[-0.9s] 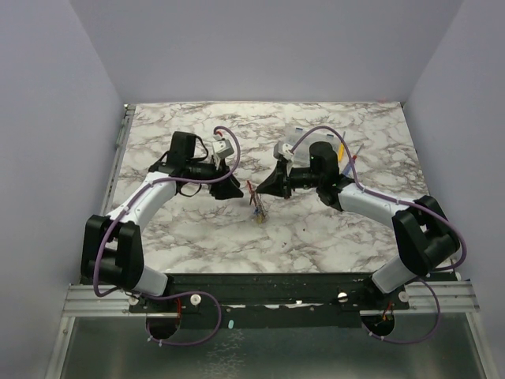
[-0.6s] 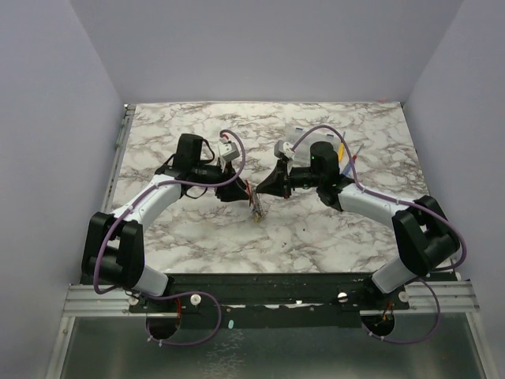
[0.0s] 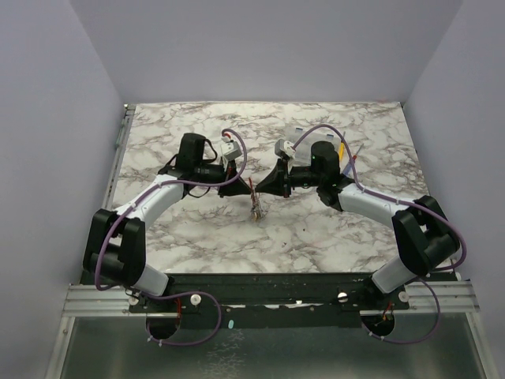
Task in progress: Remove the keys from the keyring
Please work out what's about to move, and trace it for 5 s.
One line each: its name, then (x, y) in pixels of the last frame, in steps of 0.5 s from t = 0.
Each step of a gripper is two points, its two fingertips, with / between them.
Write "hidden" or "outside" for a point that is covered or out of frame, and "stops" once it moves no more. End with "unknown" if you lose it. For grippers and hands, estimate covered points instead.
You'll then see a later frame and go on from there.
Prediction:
metal keyring with red handle: (255, 199) (260, 201) (256, 202) (258, 208) (263, 213) (257, 200) (260, 205) (261, 207) (262, 206) (263, 206) (265, 187)
key with black tag: (256, 215) (264, 213) (261, 216) (263, 221) (270, 226) hidden (266, 221) (263, 224) stops
robot's left gripper: (251, 191)/(251, 191) (257, 198)/(258, 199) (245, 181)/(248, 188) (253, 185)/(254, 193) (254, 188)/(255, 194) (256, 193)/(256, 193) (255, 190)/(255, 190) (259, 192)/(259, 193) (262, 195)/(262, 195) (264, 193)/(264, 193) (248, 167)/(255, 180)
robot's right gripper: (255, 188)/(255, 188) (256, 189)/(256, 188) (256, 189)/(256, 189) (256, 190)/(256, 190) (256, 190)/(256, 190) (257, 190)/(258, 190) (262, 192)/(263, 179) (265, 197)/(265, 185) (265, 199)/(264, 191) (265, 193)/(265, 193) (266, 173)/(266, 173)

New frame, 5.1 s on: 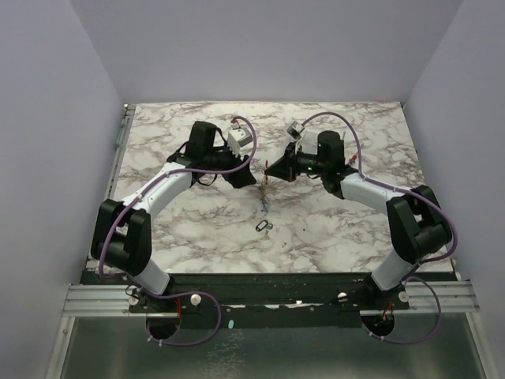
metal keyring with red handle: (265, 184) (264, 177) (266, 170) (270, 171) (269, 166) stops
key with black tag: (264, 227) (264, 227) (264, 227) (264, 227) (264, 227) (264, 227) (264, 227) (264, 227) (261, 228) (246, 243) (245, 248)
robot's left gripper: (247, 168)/(256, 181) (254, 160)/(267, 171) (264, 169)/(264, 169) (266, 166)/(266, 166) (250, 159)/(264, 157) (221, 142)/(241, 154) (256, 194)/(261, 211) (273, 210)/(271, 220) (269, 218)/(267, 223) (253, 230)/(250, 240) (226, 156)/(237, 178)
robot's right gripper: (265, 171)/(266, 171) (262, 162)/(263, 162) (263, 159)/(267, 158) (284, 152)/(296, 145) (288, 168)/(300, 158) (299, 172)/(312, 161) (313, 174)/(328, 165) stops

